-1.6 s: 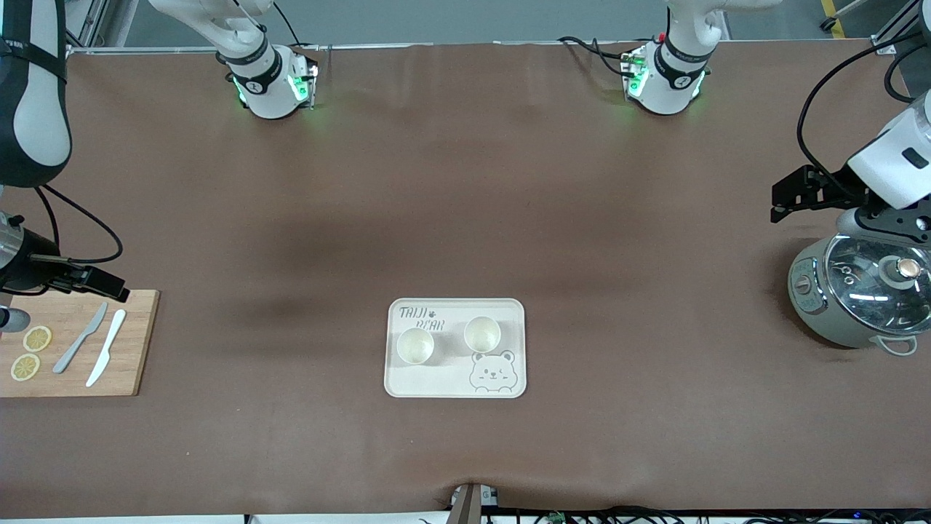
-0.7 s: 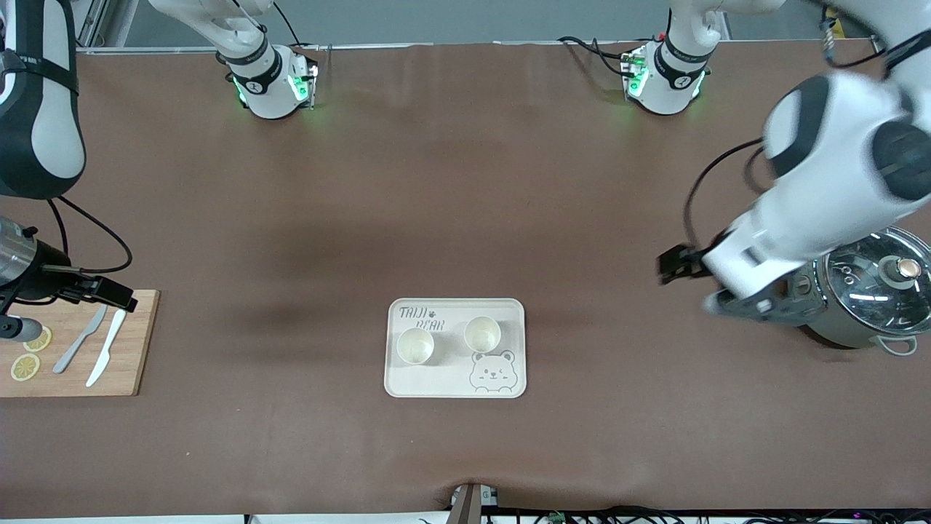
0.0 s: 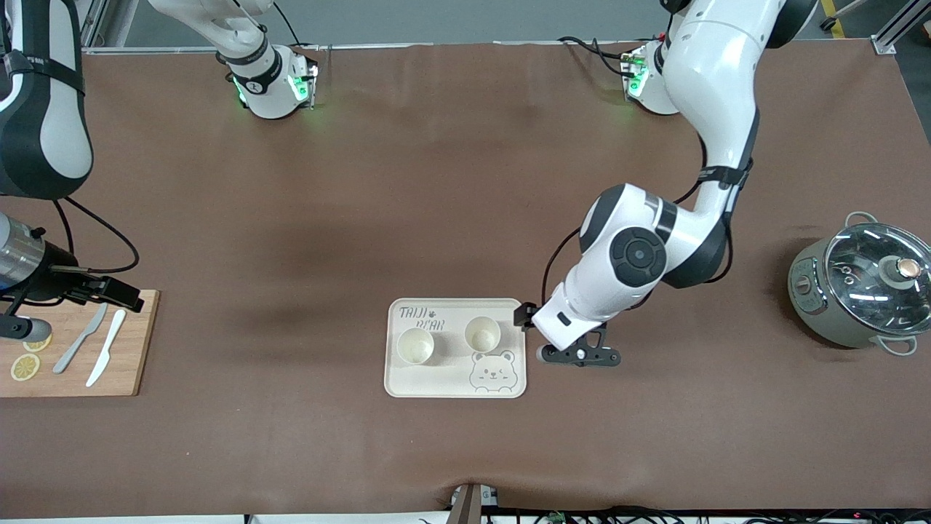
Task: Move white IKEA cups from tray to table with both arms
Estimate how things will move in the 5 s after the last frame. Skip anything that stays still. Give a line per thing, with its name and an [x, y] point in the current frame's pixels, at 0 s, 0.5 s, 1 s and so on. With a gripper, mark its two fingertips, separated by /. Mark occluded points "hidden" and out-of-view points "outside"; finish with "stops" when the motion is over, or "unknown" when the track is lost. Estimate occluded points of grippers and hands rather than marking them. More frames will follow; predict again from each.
white cup: [483, 335] [483, 335] [483, 335] [483, 335] [483, 335] [482, 328] [525, 305] [617, 287] [683, 271] [695, 270] [707, 269]
robot's left gripper: [524, 327]/[569, 330] [493, 334]/[535, 336] [487, 334]/[528, 338] [478, 335]/[517, 339] [478, 334]/[502, 334] [489, 335]/[490, 335] [532, 307]/[534, 307] [643, 292]/[644, 292] [712, 276]/[714, 276] [719, 267]/[720, 267] [721, 275]/[722, 275]
robot's right gripper: [88, 300]/[138, 307] [88, 300]/[139, 307] [90, 302]/[140, 310] [162, 307]/[207, 318] [243, 332]/[284, 347] [304, 348]/[343, 363] [339, 348]/[378, 360] [366, 338]/[405, 347] [371, 335]/[410, 343] [376, 336]/[415, 343] [380, 340]/[418, 347]

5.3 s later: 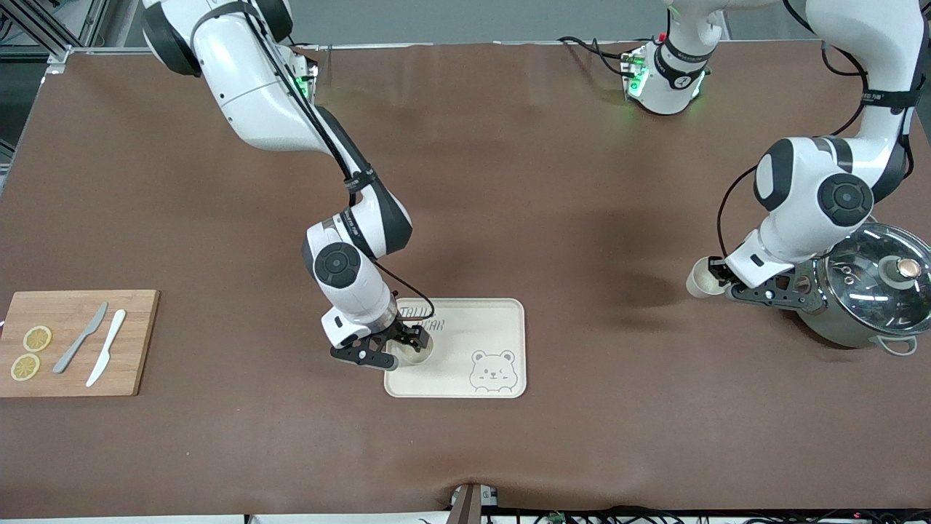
white cup: [707, 278] [700, 293] [692, 307] [676, 320] [671, 325] stops
white cup: [416, 346] [416, 346] [416, 346] [385, 350] [322, 344] [251, 336] [226, 336] [223, 342] [233, 348] stops
robot's left gripper: [721, 283]/[723, 283] [714, 299]/[715, 299] [705, 311]/[707, 311] [685, 326]/[686, 326] [680, 332]/[681, 332] [679, 333]/[680, 333] [671, 333]/[689, 335] [678, 329]/[720, 334] [711, 331]/[759, 333] [721, 312]/[772, 315] [704, 293]/[757, 297]
robot's right gripper: [381, 341]/[418, 347] [395, 345]/[410, 348] [404, 346]/[405, 346] [388, 352]/[390, 352] [237, 323]/[239, 323] [181, 322]/[183, 322] [209, 339]/[210, 339] [206, 345]/[208, 345] [217, 351]/[219, 351] [209, 354]/[224, 352] [151, 340]/[194, 337]

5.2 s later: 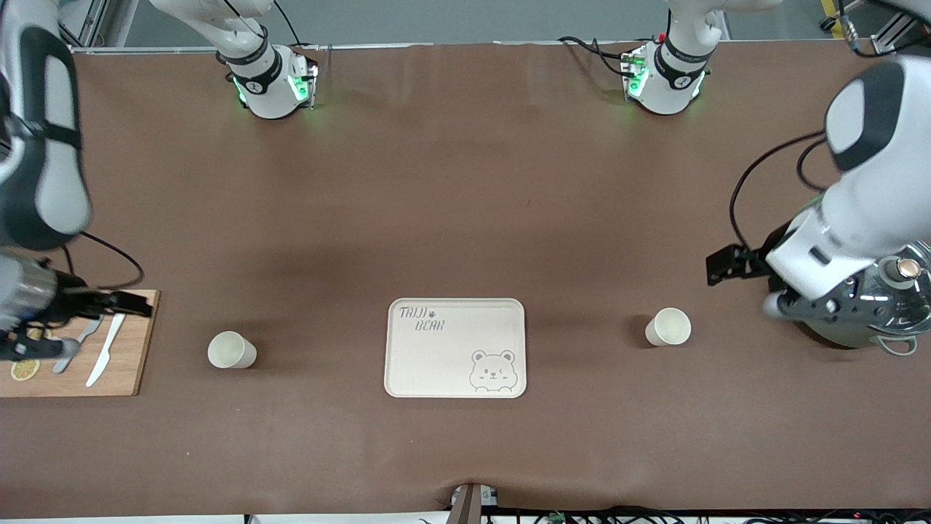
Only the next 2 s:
robot's left gripper: [710, 281]/[767, 286] [739, 203]/[802, 210] [736, 201]/[798, 209] [750, 201]/[813, 211] [750, 202]/[813, 211]
robot's right gripper: [102, 314]/[149, 312] [41, 216]/[95, 212] [22, 213]/[81, 211] [2, 214]/[67, 213] outside/[58, 217]

